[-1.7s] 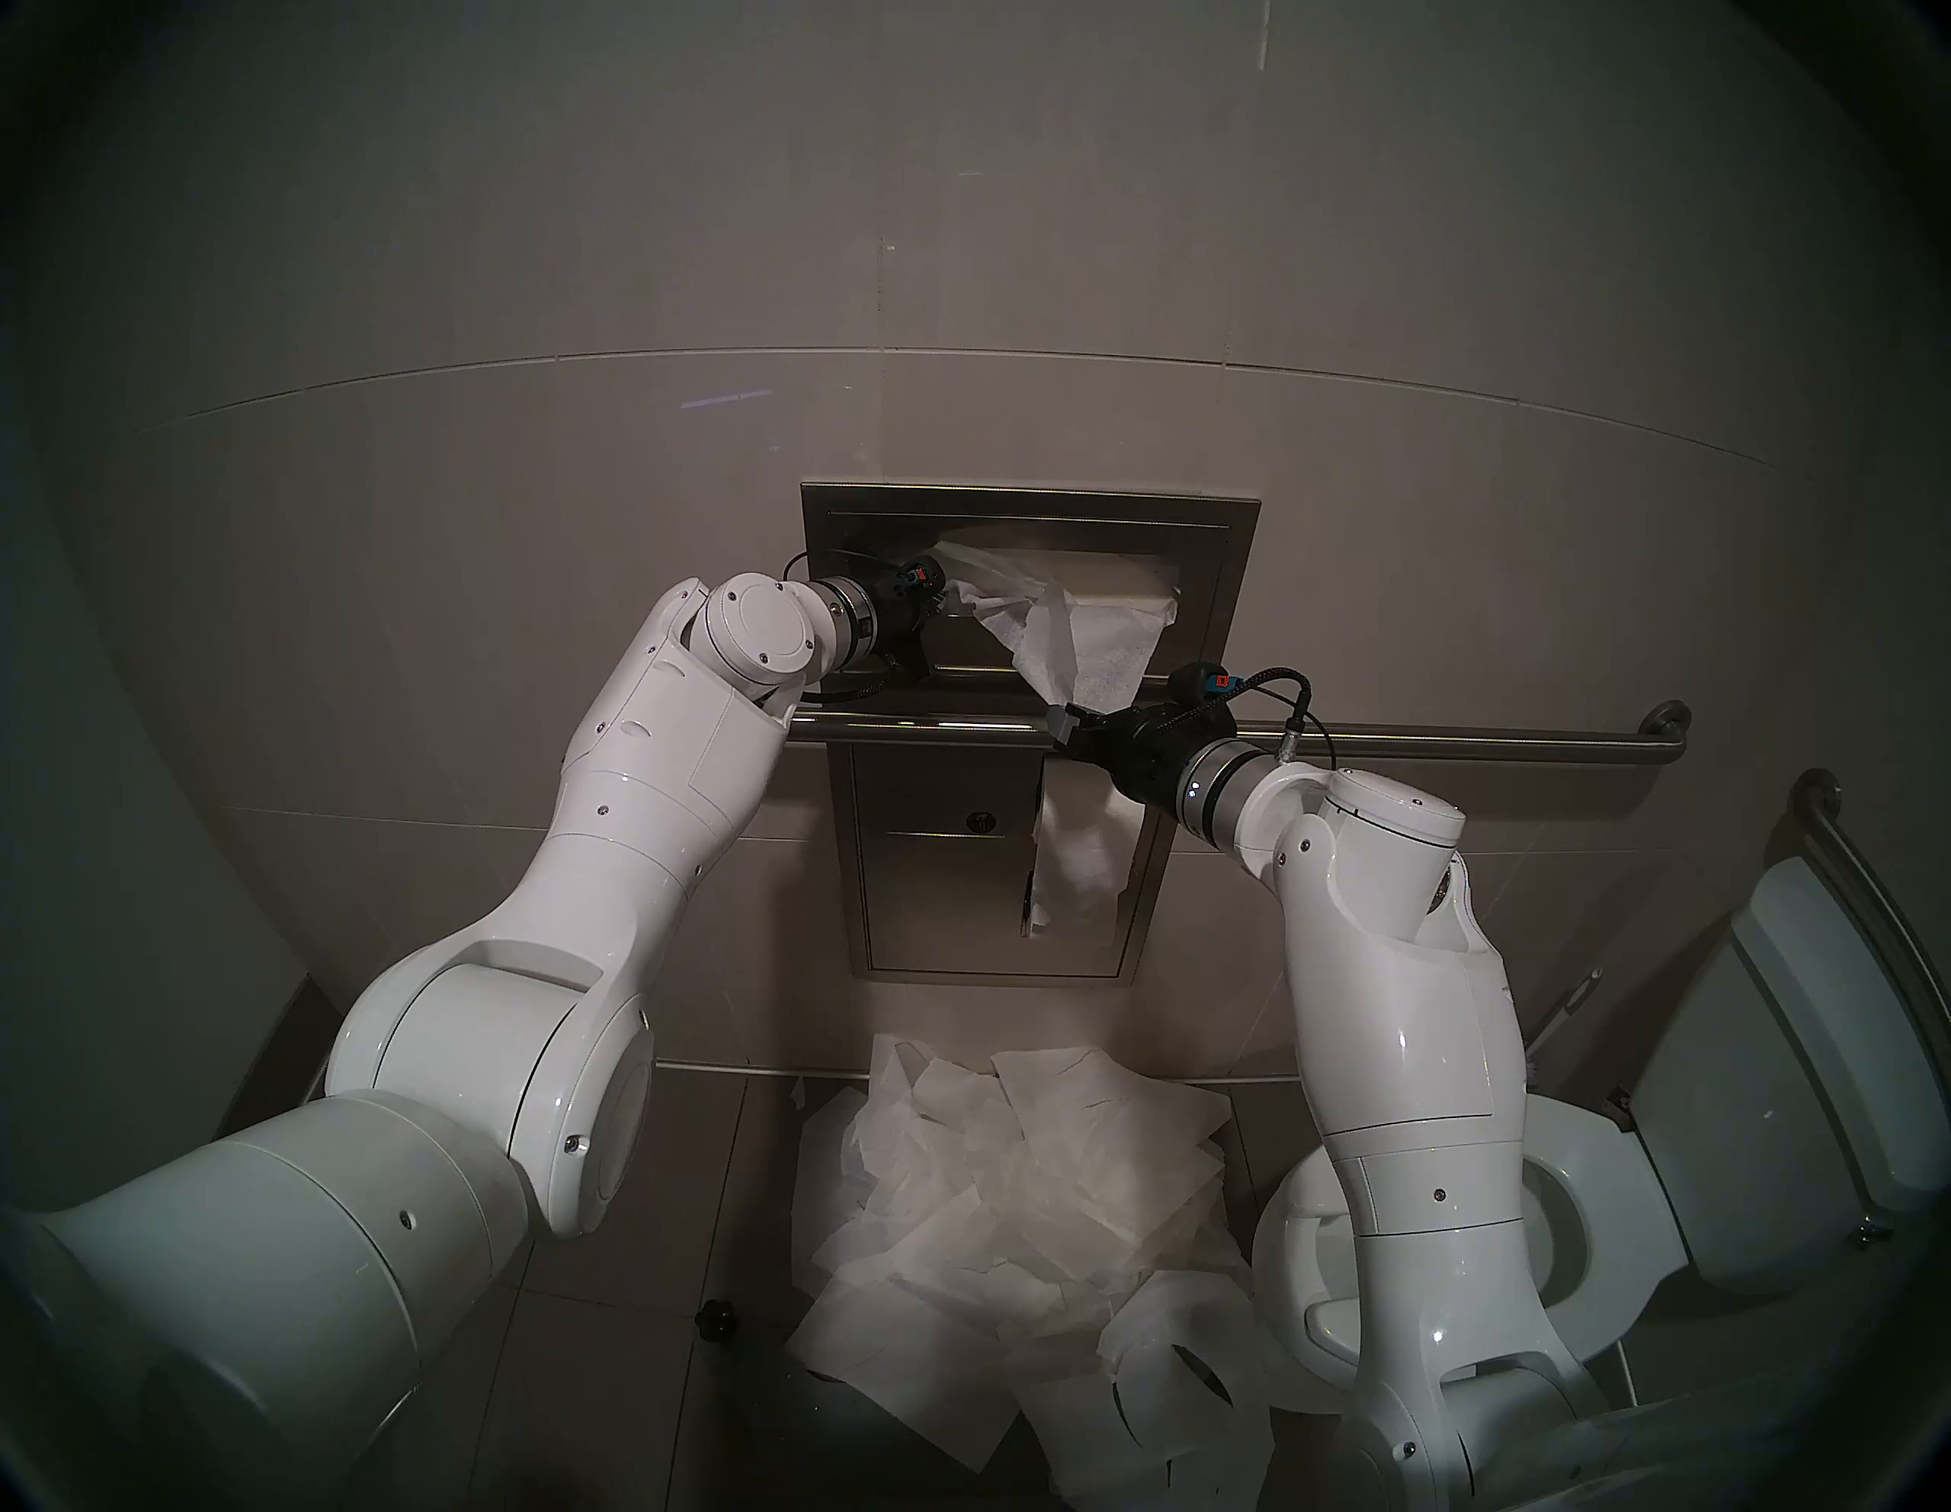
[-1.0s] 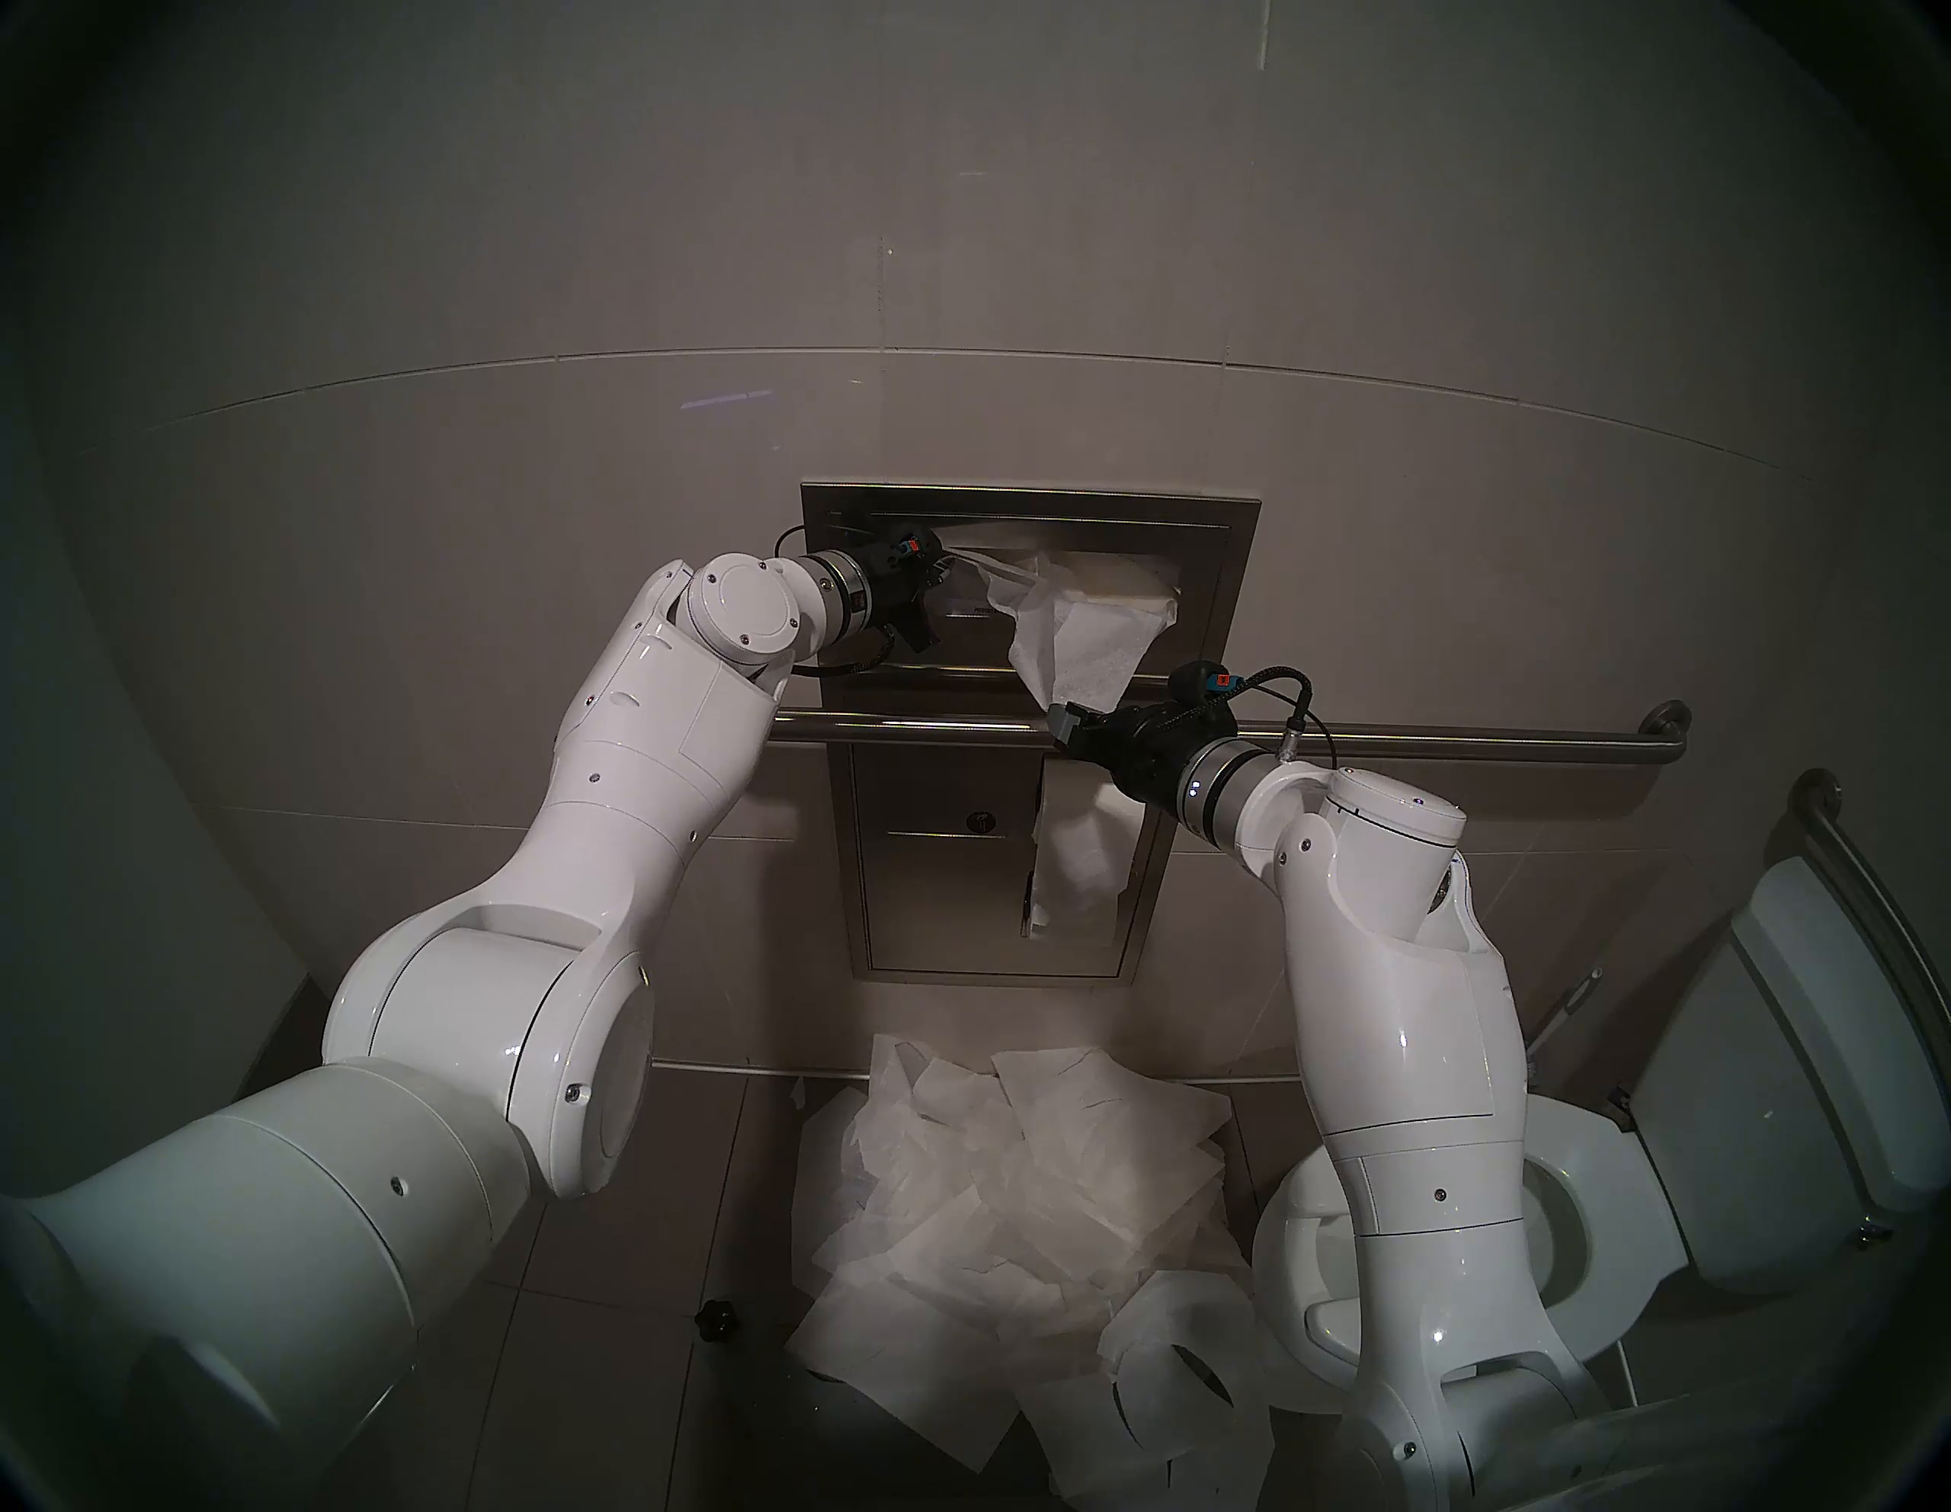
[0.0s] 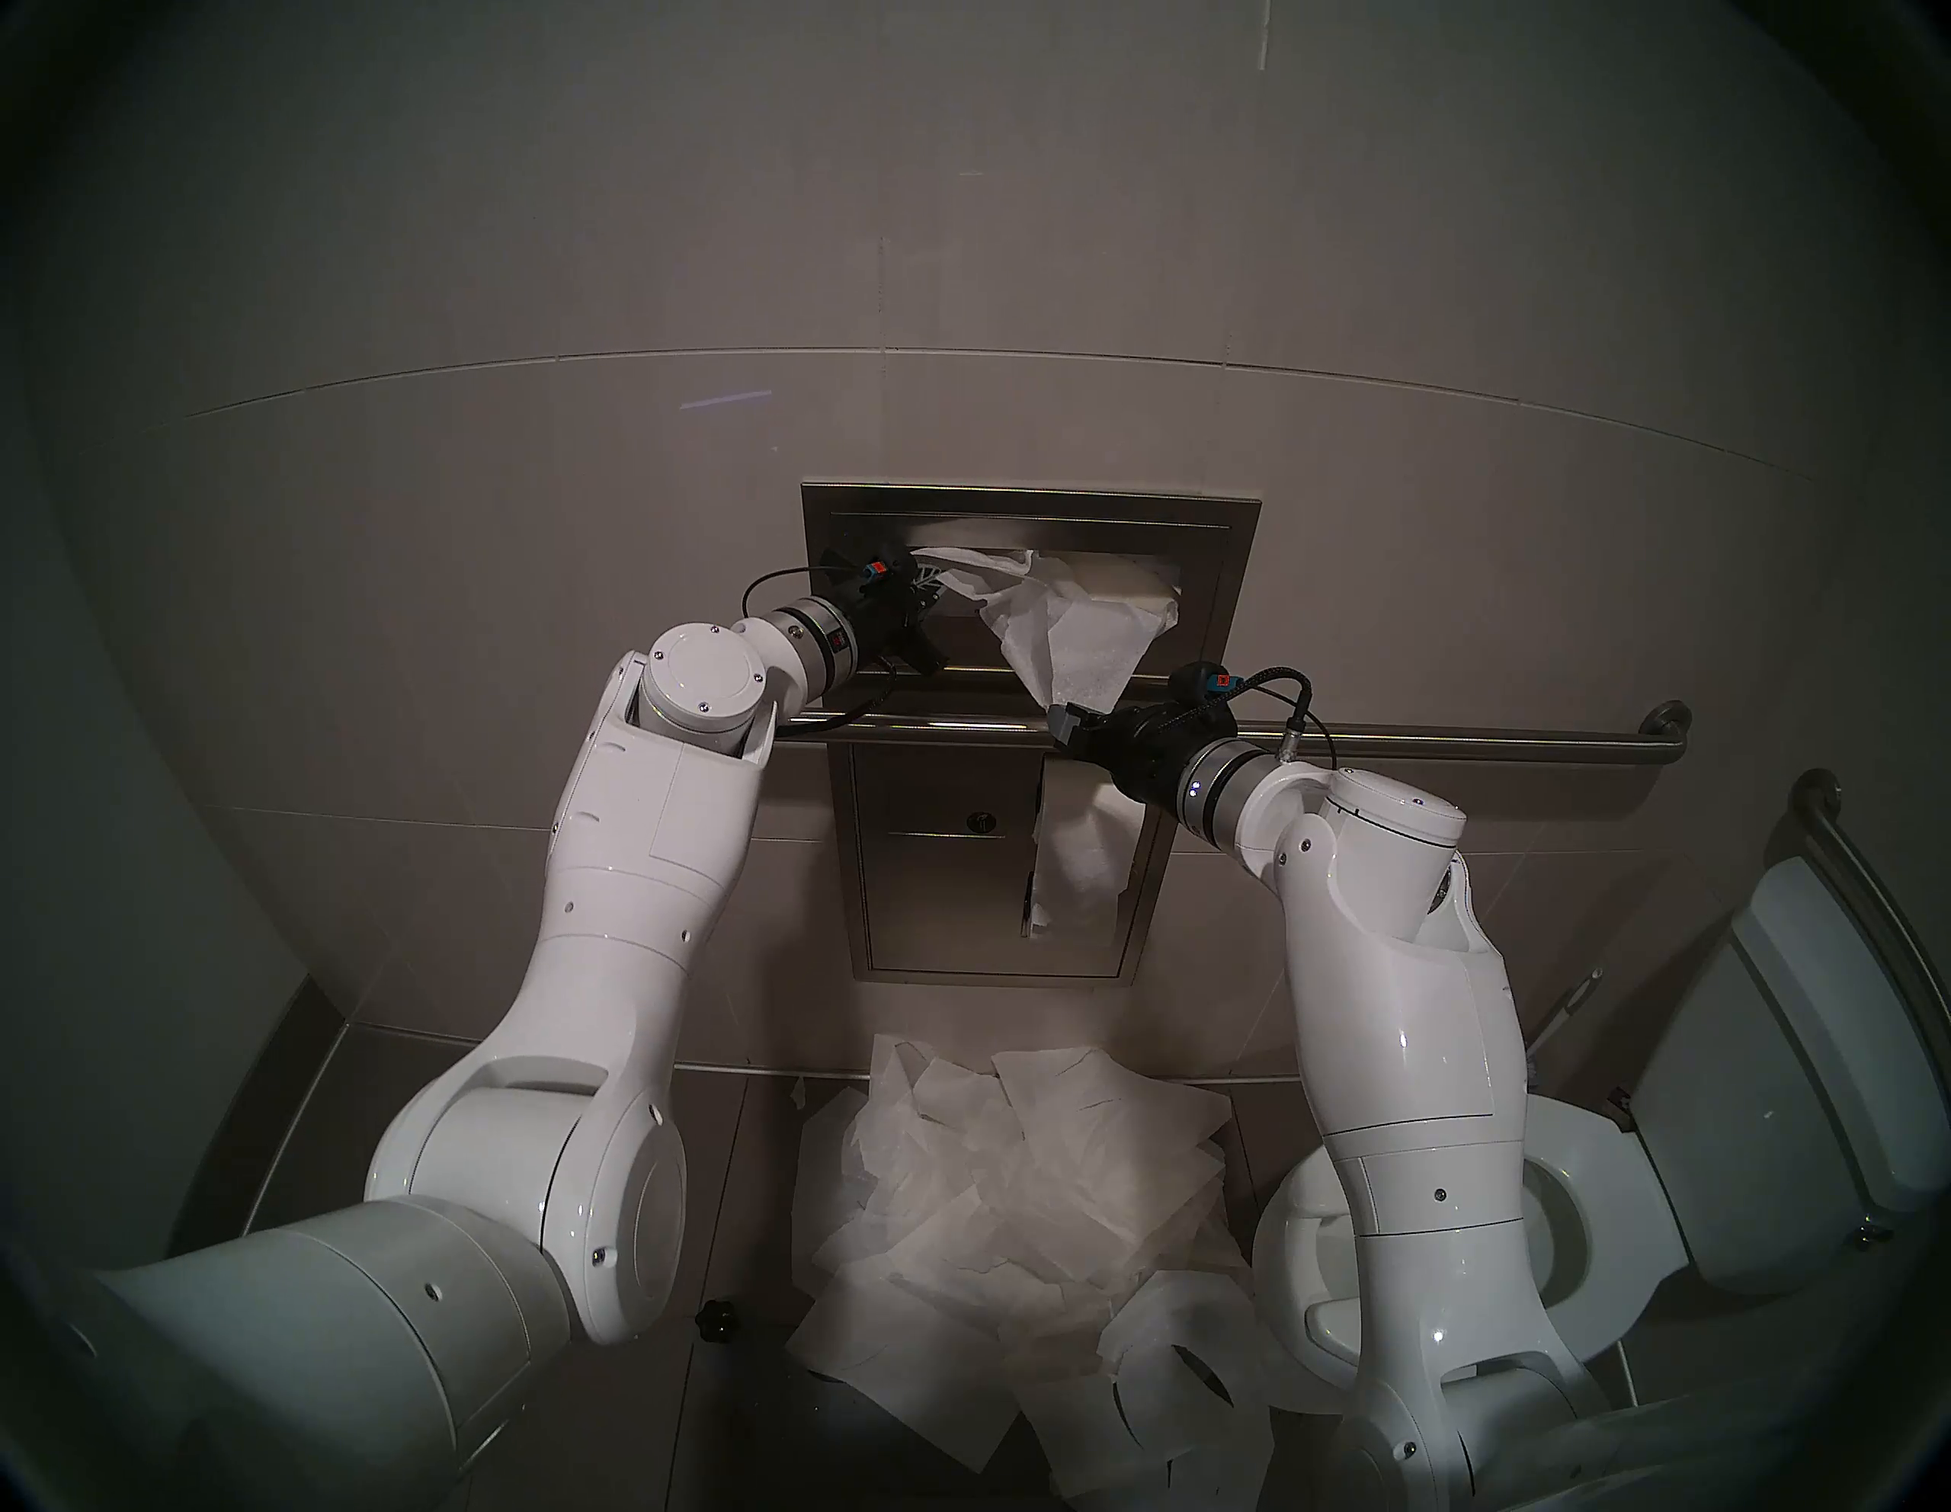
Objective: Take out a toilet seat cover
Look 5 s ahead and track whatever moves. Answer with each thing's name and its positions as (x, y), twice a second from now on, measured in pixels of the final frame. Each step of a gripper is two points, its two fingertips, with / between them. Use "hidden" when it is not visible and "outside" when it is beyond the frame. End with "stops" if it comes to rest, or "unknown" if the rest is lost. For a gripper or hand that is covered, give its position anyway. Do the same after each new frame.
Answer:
white paper toilet seat cover: (1067, 622) (1052, 597) (1029, 582) (994, 582) (963, 588) (985, 616) (994, 619) (985, 633) (975, 647) stops
robot's left gripper: (927, 576)/(929, 579) (939, 578)/(942, 580) (910, 473)/(912, 475) (877, 435)/(880, 438) (885, 416)/(888, 419) (886, 414)/(889, 417) (874, 400)/(878, 403) (885, 392)/(889, 396) (898, 404)/(901, 407) (910, 443)/(913, 446) (942, 458)/(944, 461)
robot's right gripper: (1135, 736)/(1080, 725) (1135, 737)/(1080, 726) (1135, 737)/(1080, 726) (1135, 736)/(1080, 725) (1133, 735)/(1078, 724) (1140, 733)/(1071, 722) (1190, 696)/(1118, 680) (1203, 674)/(1132, 654) (1193, 695)/(1120, 678) (1248, 835)/(1174, 820) (1108, 805)/(1032, 799)

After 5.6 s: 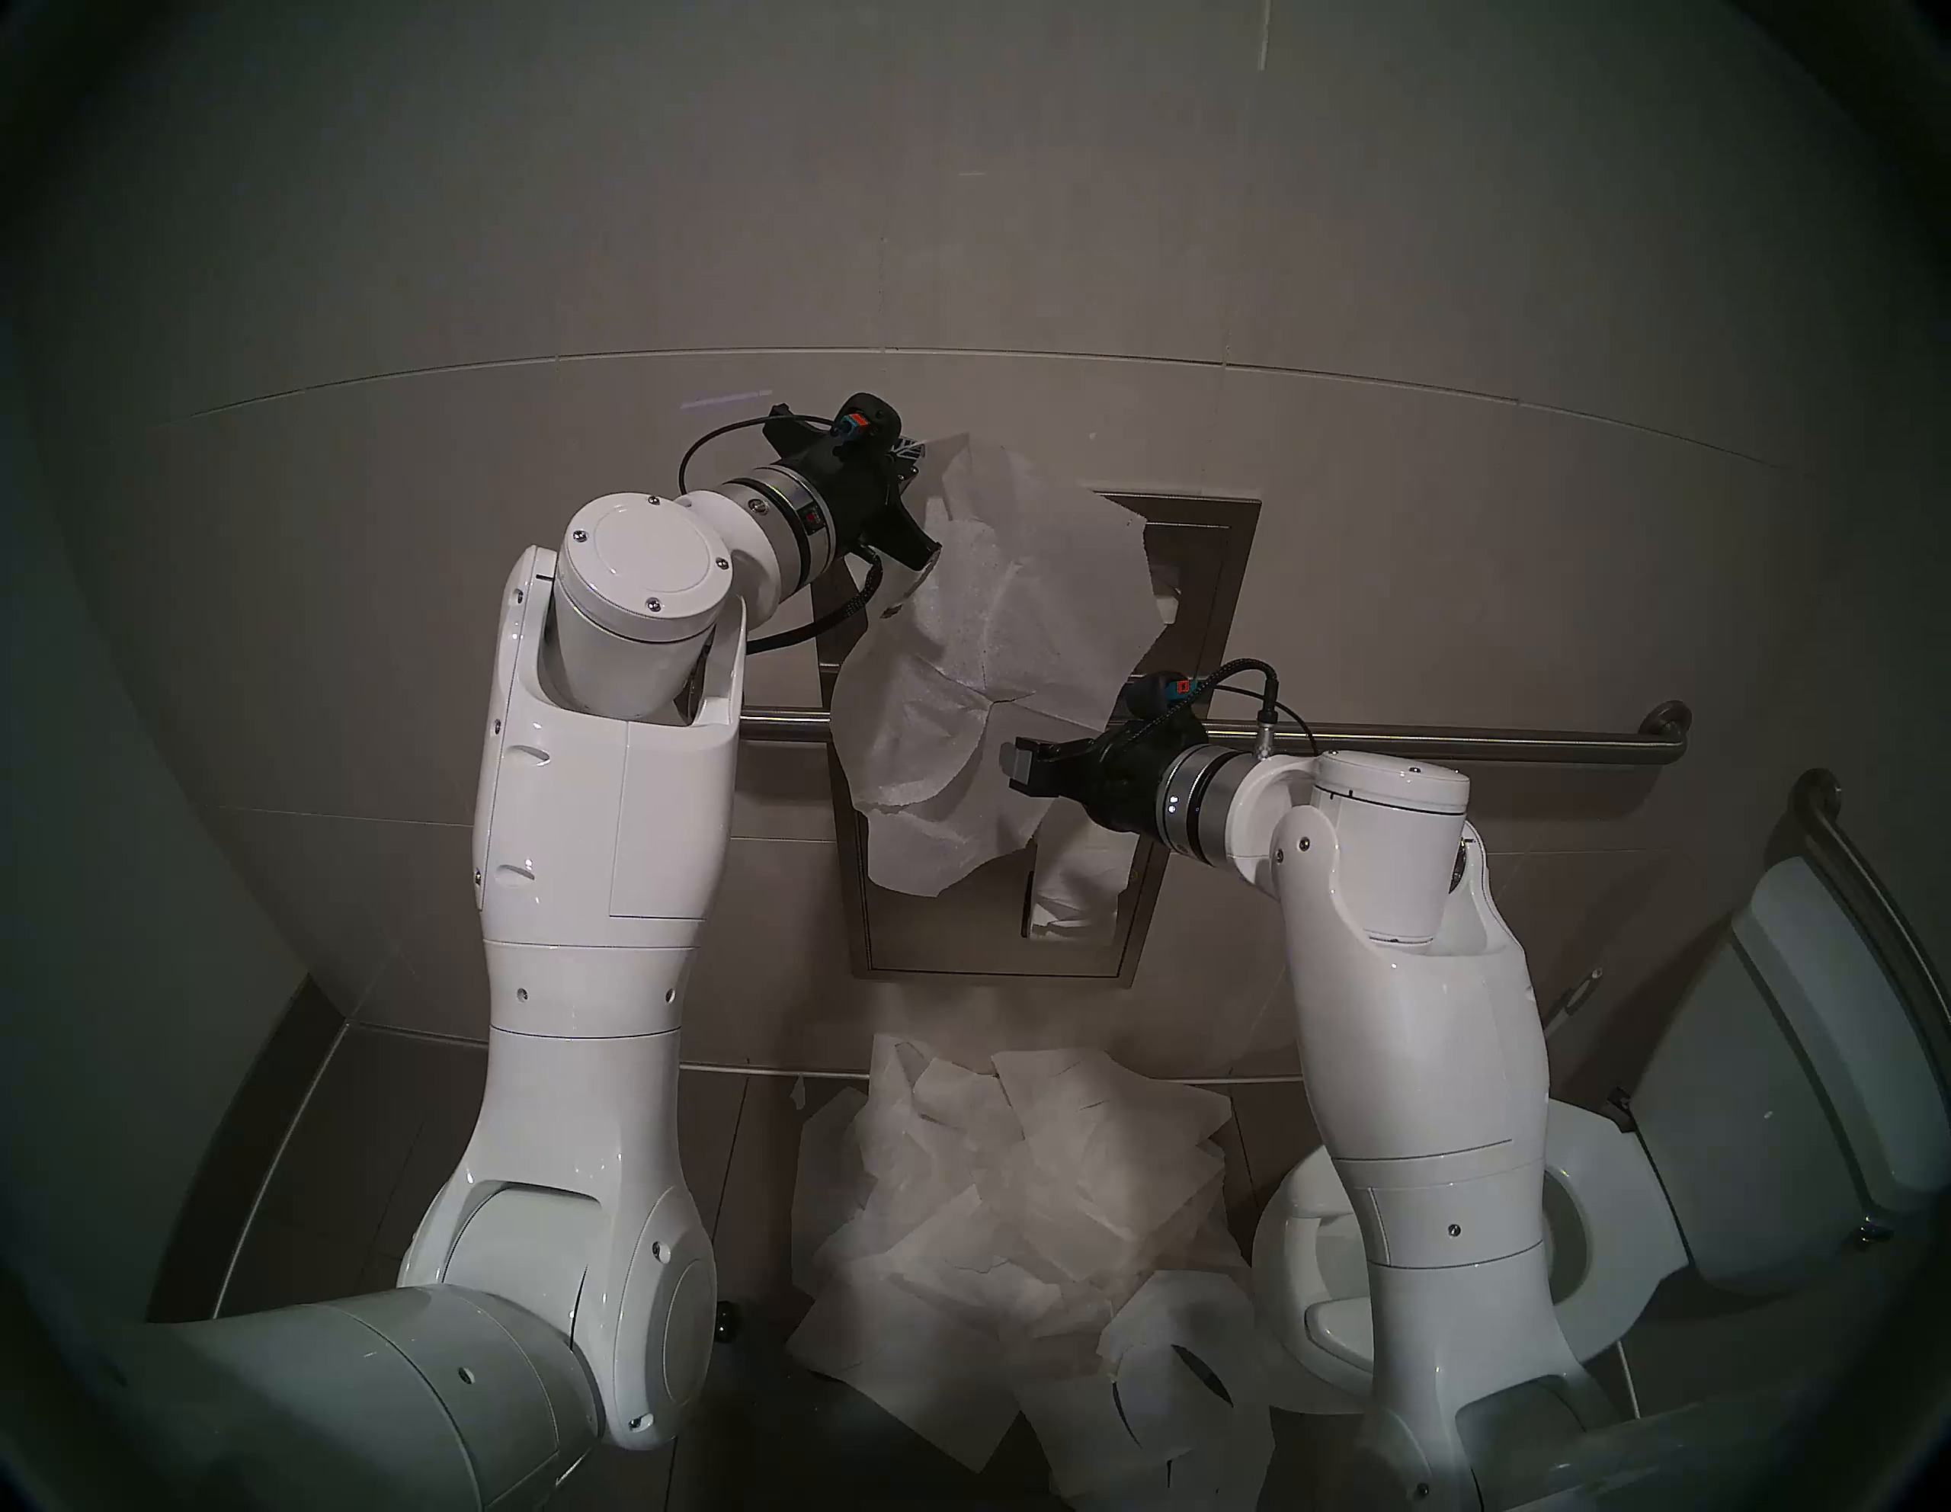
white paper toilet seat cover: (991, 649) (974, 645) (958, 641) (953, 637) (991, 633) (1007, 621) (969, 628) (950, 626) (939, 626) (954, 634) (966, 643)
robot's left gripper: (898, 446)/(901, 449) (884, 433)/(887, 436) (861, 442)/(864, 445) (925, 448)/(928, 452) (917, 429)/(920, 433) (884, 406)/(887, 409) (882, 398)/(885, 401) (880, 393)/(882, 396) (890, 398)/(892, 402) (922, 409)/(924, 413) (926, 407)/(929, 410)
robot's right gripper: (1088, 761)/(1064, 760) (1118, 726)/(1050, 719) (1060, 695)/(1050, 695) (1056, 682)/(1054, 682) (1119, 642)/(1117, 642) (1174, 583)/(1172, 583) (1183, 562)/(1181, 562) (1164, 628)/(1098, 615) (1194, 644)/(1126, 634) (1212, 637)/(1140, 631) (1247, 679)/(1171, 676)

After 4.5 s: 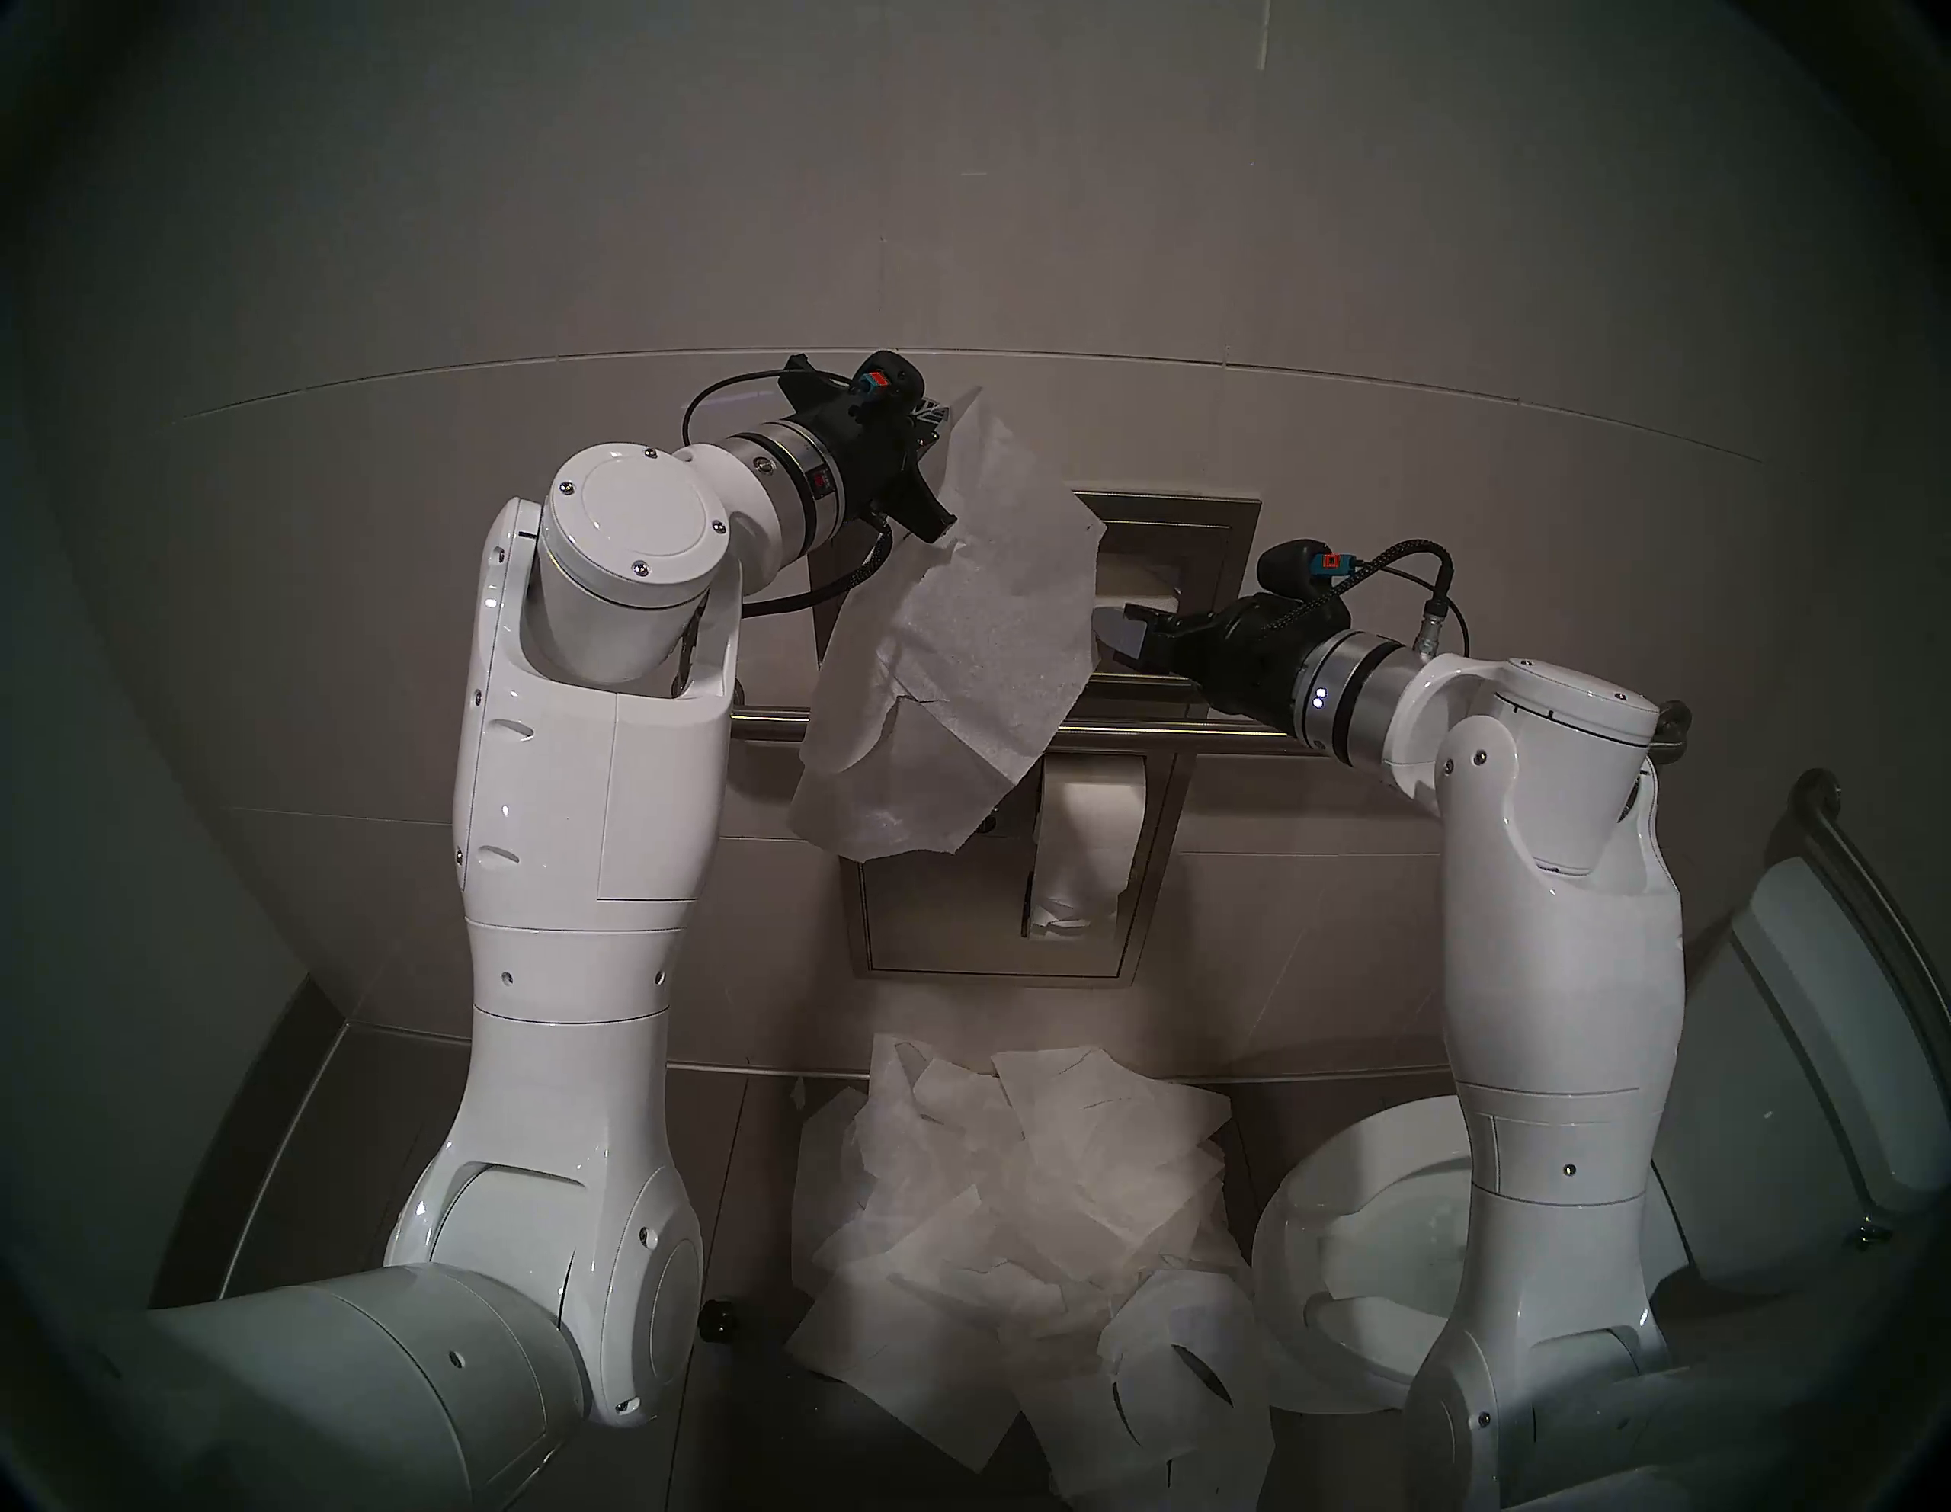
robot's right gripper: (1212, 637)/(1140, 631) (1247, 679)/(1171, 676) (1237, 656)/(1161, 654) (1292, 656)/(1216, 654) (1305, 687)/(1228, 685) (1168, 685)/(1092, 689) (1128, 670)/(1056, 671) (1156, 685)/(1092, 676) (1151, 662)/(1090, 651) (1197, 658)/(1136, 647) (1141, 665)/(1085, 653)

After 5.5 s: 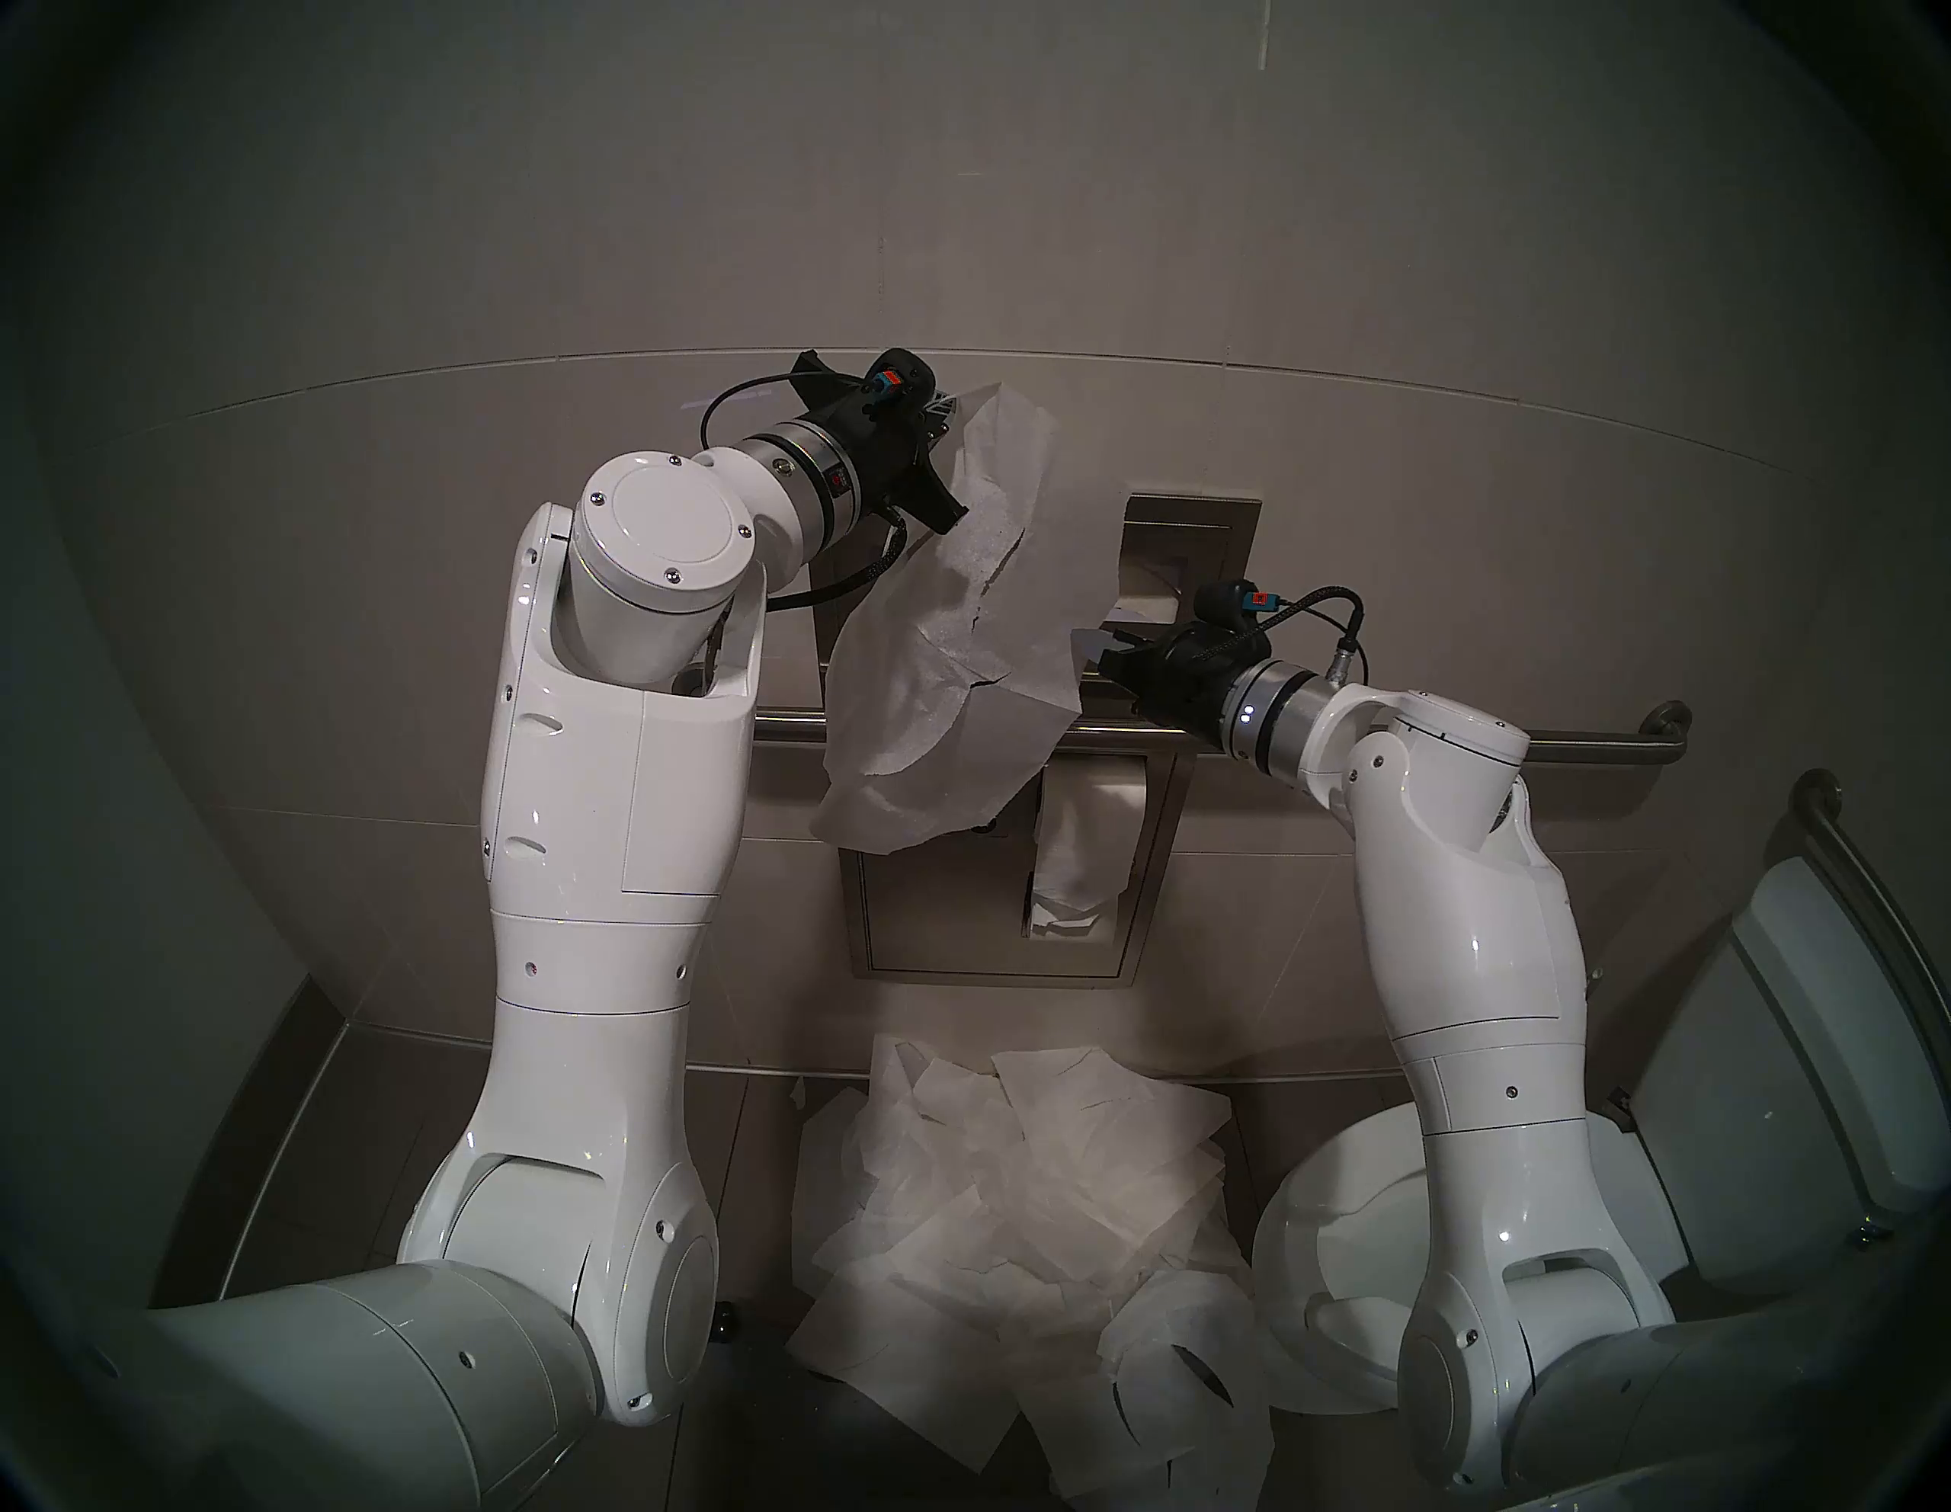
white paper toilet seat cover: (972, 622) (994, 619) (979, 622) (982, 619) (974, 622) (961, 628) (972, 617) (1016, 588) (1063, 563) (1102, 548) (1115, 547)
robot's right gripper: (1115, 650)/(1113, 650) (1170, 665)/(1118, 648) (1172, 689)/(1136, 658) (1176, 703)/(1157, 660) (1135, 687)/(1119, 642) (1088, 670)/(1074, 625) (1111, 636)/(1110, 635) (1192, 541)/(1191, 540) (1259, 507)/(1259, 507) (1329, 499)/(1328, 498) (1352, 491)/(1352, 490)

